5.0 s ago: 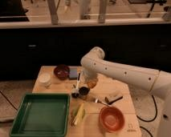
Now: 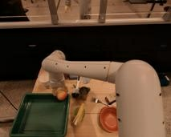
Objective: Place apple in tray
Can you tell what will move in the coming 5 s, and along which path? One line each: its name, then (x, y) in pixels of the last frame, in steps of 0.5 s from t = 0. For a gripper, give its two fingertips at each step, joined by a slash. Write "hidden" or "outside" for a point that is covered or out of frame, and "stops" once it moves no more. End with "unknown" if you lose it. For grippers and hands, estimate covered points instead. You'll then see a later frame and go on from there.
red-yellow apple: (61, 95) (61, 97) (60, 99) (56, 122) (44, 124) (39, 127) (41, 127) (40, 127) stops
robot's right gripper: (63, 95)/(54, 97) (65, 94)/(51, 98) (66, 93)/(50, 99) (69, 93)/(50, 99) stops

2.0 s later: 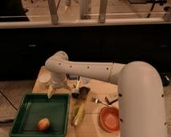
red-yellow apple: (44, 124) (39, 127) (41, 127) (40, 127) stops

